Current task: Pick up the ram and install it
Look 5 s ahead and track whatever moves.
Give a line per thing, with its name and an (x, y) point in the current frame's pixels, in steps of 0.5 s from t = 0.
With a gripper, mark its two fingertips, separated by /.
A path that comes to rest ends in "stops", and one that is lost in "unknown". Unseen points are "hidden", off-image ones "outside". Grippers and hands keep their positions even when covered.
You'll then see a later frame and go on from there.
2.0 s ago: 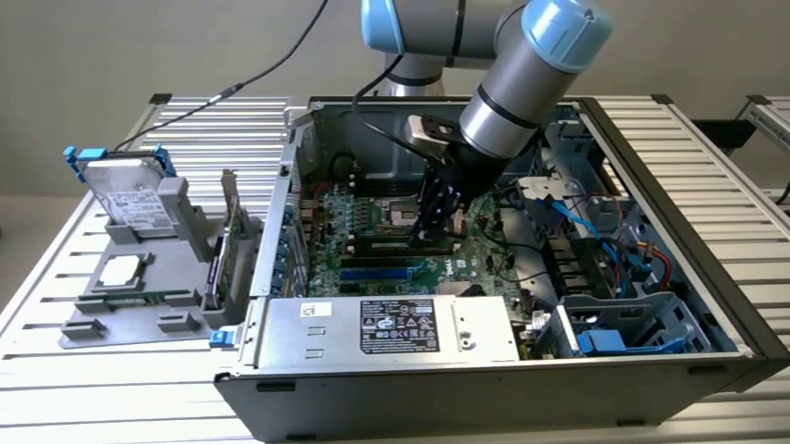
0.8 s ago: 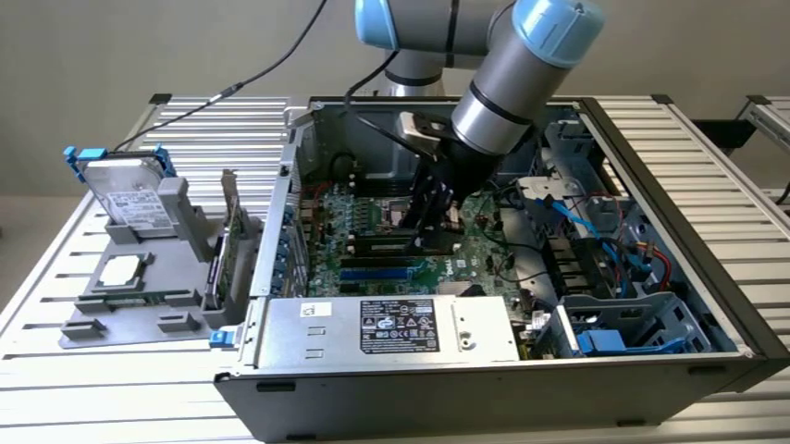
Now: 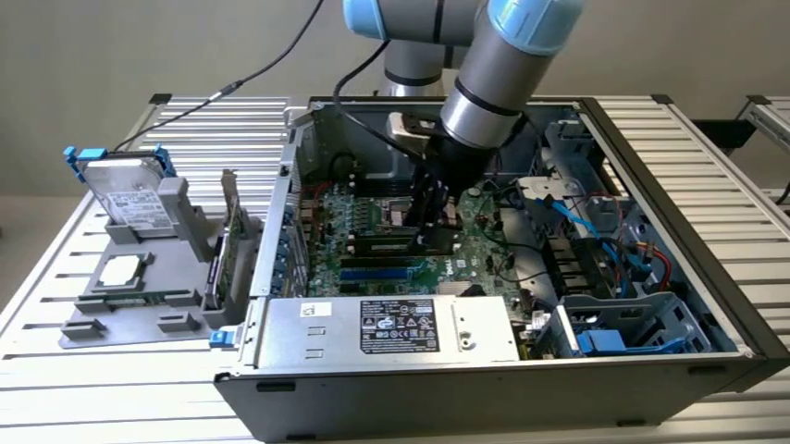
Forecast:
gripper: (411, 225)/(416, 248) (408, 220)/(413, 242) (408, 217)/(413, 240) (414, 216)/(419, 238) (414, 212)/(419, 234) (408, 210)/(413, 232) (406, 211)/(410, 232) (407, 219)/(408, 224) stops

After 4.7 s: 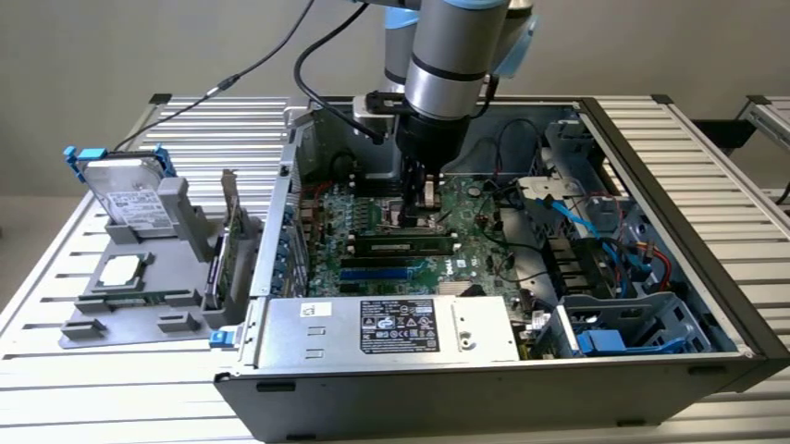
gripper: (408, 222)/(408, 222) (408, 222)/(408, 222) (417, 222)/(417, 222) (424, 223)/(424, 223) (427, 227)/(427, 227) (428, 229)/(428, 229) (430, 229)/(431, 229) stops

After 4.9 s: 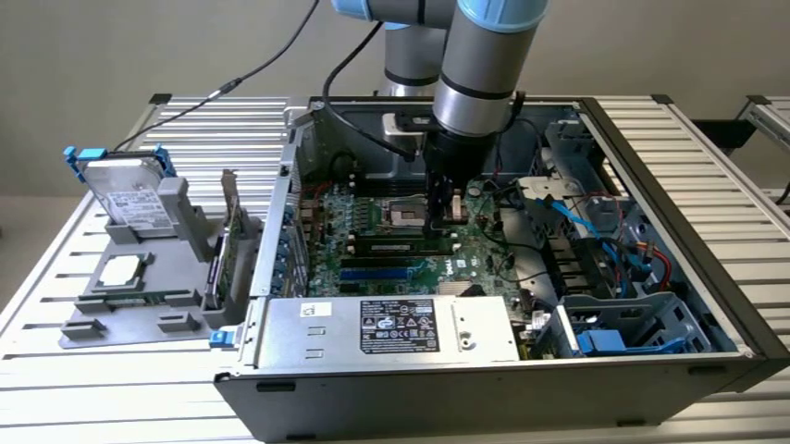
gripper: (432, 234)/(432, 234) (432, 234)/(432, 235) (432, 235)/(432, 235) (432, 231)/(432, 231) (425, 230)/(425, 230) (413, 230)/(413, 230) (400, 231)/(401, 231) (389, 231)/(389, 231) stops

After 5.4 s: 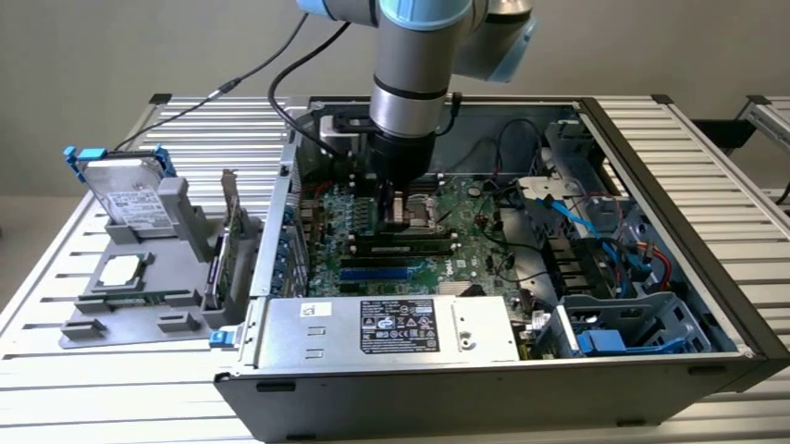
gripper: (385, 238)/(385, 238) (384, 240)/(384, 240) (384, 239)/(384, 239) (384, 237)/(384, 237) (384, 237)/(384, 237) (384, 228)/(384, 228) (386, 224)/(386, 224) (397, 224)/(397, 224) (404, 224)/(404, 224) stops

